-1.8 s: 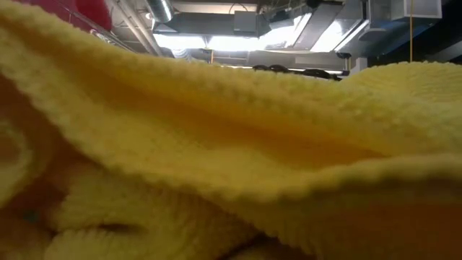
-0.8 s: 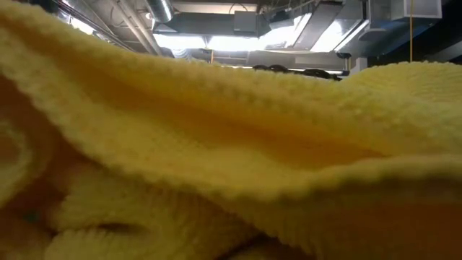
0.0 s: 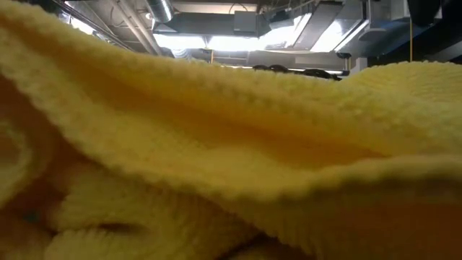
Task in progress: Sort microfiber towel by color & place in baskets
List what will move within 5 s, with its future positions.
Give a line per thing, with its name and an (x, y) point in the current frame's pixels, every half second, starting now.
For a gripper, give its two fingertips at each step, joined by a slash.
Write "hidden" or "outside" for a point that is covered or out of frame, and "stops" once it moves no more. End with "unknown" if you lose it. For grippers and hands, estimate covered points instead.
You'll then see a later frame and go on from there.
yellow microfiber towel: (235, 155) (235, 155) (235, 155) (235, 155) (235, 155) (236, 155) (238, 143) (224, 108) (345, 81) (340, 24) (334, 17)
robot's left gripper: (43, 39)/(18, 24) (46, 36)/(22, 19) (49, 36)/(25, 19) (49, 35)/(24, 18) (47, 27)/(20, 5) (44, 27)/(16, 5) (44, 10)/outside outside outside outside outside
robot's right gripper: outside/(422, 39) outside outside/(420, 80) outside/(388, 87) outside/(389, 111) (431, 129)/(375, 136) (401, 125)/(395, 126) (402, 23)/(399, 24) outside outside outside

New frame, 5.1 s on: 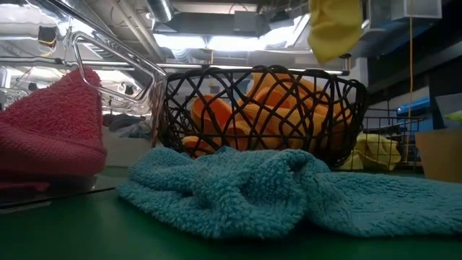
yellow microfiber towel: (335, 18) (357, 35) (343, 83) (341, 129) (351, 143) (354, 145) (361, 147) (366, 148) stops
robot's right gripper: outside outside (334, 42)/(334, 42) (327, 107)/(328, 107) (343, 131)/(343, 131) (342, 133)/(345, 130) (352, 138)/(357, 131) (343, 126)/(349, 120) (324, 97)/(331, 97) (310, 79)/(313, 87) (309, 41)/(302, 56)

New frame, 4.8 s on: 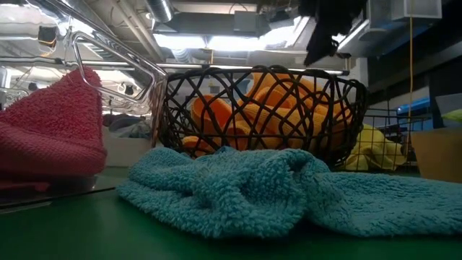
pink microfiber towel: hidden hidden hidden (80, 29) (57, 64) (53, 89) (53, 96) (51, 93) (51, 87) (52, 79) (49, 100)
robot's left gripper: outside outside outside outside outside (54, 71)/(54, 71) (41, 114)/(37, 116) (31, 121)/(16, 123) (23, 73)/outside (9, 5)/outside outside
robot's right gripper: (305, 57)/(302, 70) (328, 21)/(315, 41) outside/(323, 18) outside outside outside/(335, 11) (365, 20)/(329, 51) outside/(368, 16) outside outside outside/(459, 208)

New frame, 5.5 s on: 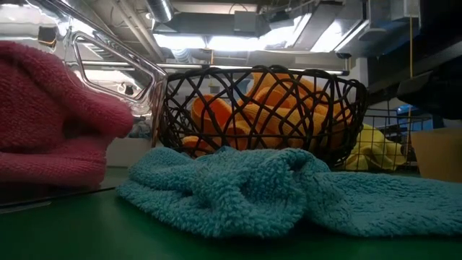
teal microfiber towel: (285, 194) (290, 169) (295, 144) (277, 111) (251, 101) (231, 97) (224, 97) (218, 95) (204, 91) (210, 81) (254, 44)

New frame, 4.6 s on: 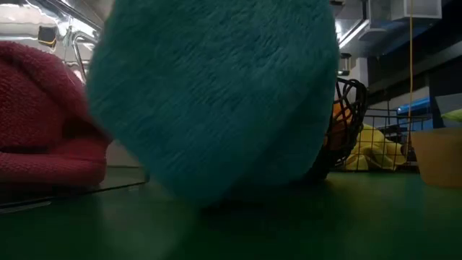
teal microfiber towel: (217, 78) (263, 36) (227, 23) (202, 24) (185, 35) (167, 45) (161, 64) (161, 97) (159, 114) (158, 117) (156, 121)
robot's left gripper: outside outside outside (184, 8)/(185, 8) (170, 41)/(170, 41) outside (164, 11)/(164, 11) (165, 81)/(165, 81) (152, 137)/(152, 137) (150, 152)/(151, 153) (165, 128)/(169, 128)
robot's right gripper: outside outside outside outside outside (336, 14)/(331, 24) (333, 39)/(327, 49) stops

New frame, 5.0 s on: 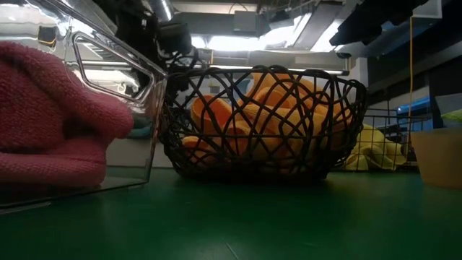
robot's left gripper: (165, 128)/(169, 128) (170, 103)/(175, 103) (171, 114)/(176, 114) (153, 147)/(158, 148) (168, 118)/(174, 118) (151, 82)/(156, 79) (76, 57)/(79, 52) outside outside outside outside

